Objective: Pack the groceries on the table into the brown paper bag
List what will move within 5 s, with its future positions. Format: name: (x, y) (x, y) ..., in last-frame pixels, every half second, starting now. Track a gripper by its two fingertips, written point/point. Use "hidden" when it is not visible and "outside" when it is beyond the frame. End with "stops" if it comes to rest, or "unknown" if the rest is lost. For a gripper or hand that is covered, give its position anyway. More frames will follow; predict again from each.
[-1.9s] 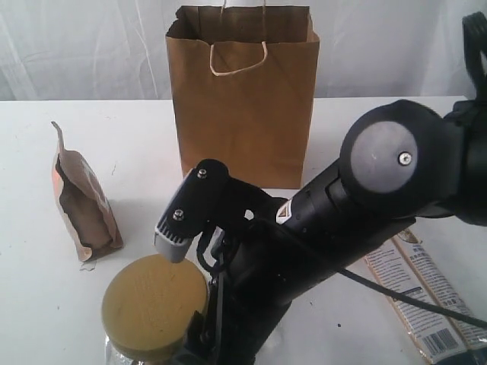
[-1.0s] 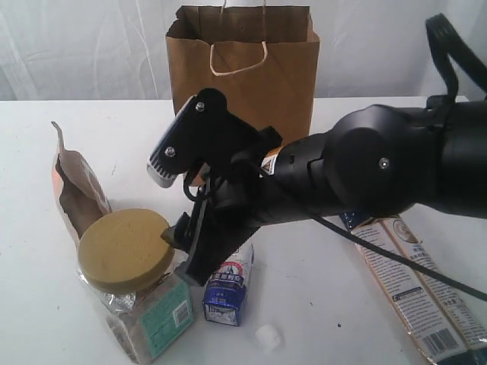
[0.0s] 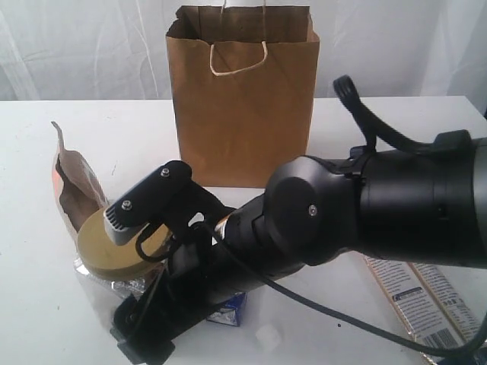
clear nut jar with gold lid: (134, 280) (134, 279) (134, 276) (134, 274) (134, 273) (134, 271) stops
robot's right gripper: (120, 337)/(183, 268) (119, 328)/(182, 262) (132, 322)/(193, 256) (142, 333)/(201, 266) (148, 302)/(209, 242) (140, 302)/(200, 241) (137, 328)/(192, 256) (135, 325)/(189, 257) (131, 326)/(184, 259) (133, 310)/(191, 250) (122, 314)/(180, 252)

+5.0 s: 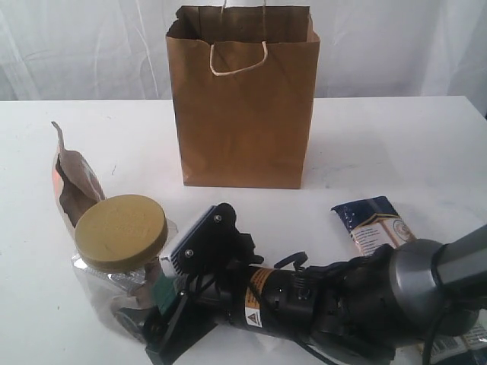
clear nut jar with gold lid: (131, 270) (129, 271) (129, 271) (129, 264) (189, 207) (250, 150) (310, 93) (366, 35) (406, 0) (357, 0) (298, 0)
robot's right gripper: (122, 314)/(180, 252) (115, 317)/(171, 253) (110, 317)/(168, 256) (111, 302)/(165, 262) (129, 284)/(186, 242) (142, 232)/(205, 187) (308, 88)/(384, 58) (383, 20)/(460, 19) outside outside outside

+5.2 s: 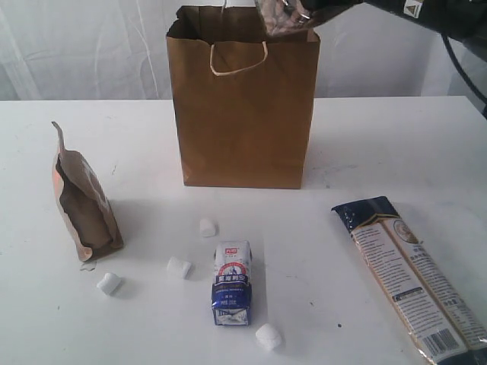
clear nut jar with gold lid: (284, 0) (258, 4) (246, 5) (245, 3) hidden hidden hidden hidden hidden hidden hidden
robot's right gripper: outside outside outside outside outside outside outside (363, 67)/(414, 58) (321, 131)/(362, 122) (368, 168)/(418, 165) (242, 235)/(299, 224)

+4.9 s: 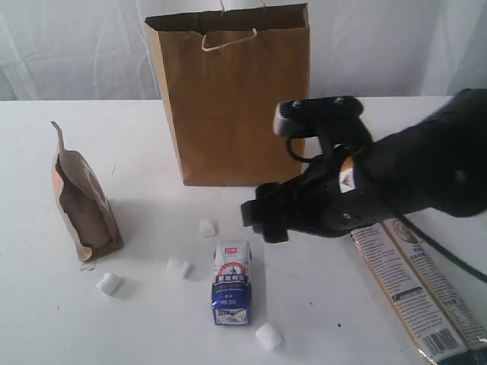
blue and white milk carton: (232, 283) (232, 283) (235, 283) (234, 285) (234, 236) (278, 127) hidden hidden (278, 0) (269, 0) (260, 1)
robot's right gripper: (257, 224)/(314, 214) (196, 254)/(252, 242) (202, 281)/(254, 265) (212, 295)/(257, 278) (214, 250)/(247, 237) (274, 102)/(312, 95) outside outside outside outside outside

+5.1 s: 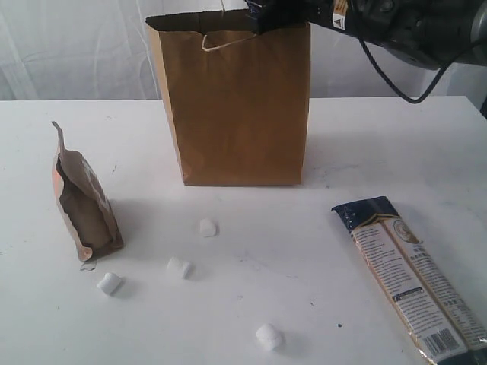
robot's left gripper: outside outside outside outside outside outside outside outside outside outside/(12, 105) (35, 128)/(78, 119)
robot's right gripper: outside outside outside outside (419, 101)/(474, 102) (352, 209)/(352, 209) (356, 206)/(356, 206) stops

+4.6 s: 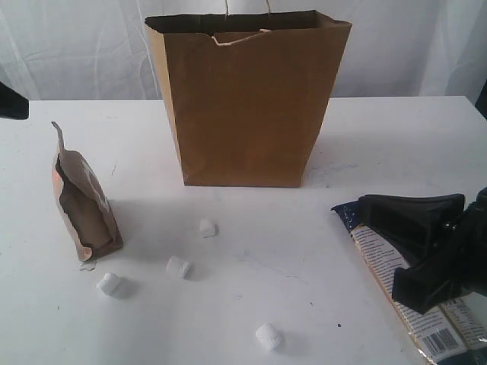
brown stand-up pouch: (84, 198) (84, 198) (84, 198) (84, 199) (84, 173) (83, 93) (82, 13) hidden hidden (211, 0) (219, 0)
robot's left gripper: outside/(24, 103) (35, 132)/(80, 124) (44, 136)/(89, 126) (40, 153)/(85, 145) (57, 168)/(64, 167) (49, 176)/(52, 176) outside outside outside outside outside
robot's right gripper: (356, 206)/(356, 206) (356, 209)/(356, 209) (356, 209)/(356, 209) (356, 210)/(356, 210) (354, 211)/(355, 211) (350, 214)/(350, 214) (344, 218)/(344, 218) (345, 218)/(345, 218) (345, 217)/(345, 217) (346, 217)/(346, 217) (350, 215)/(350, 215)

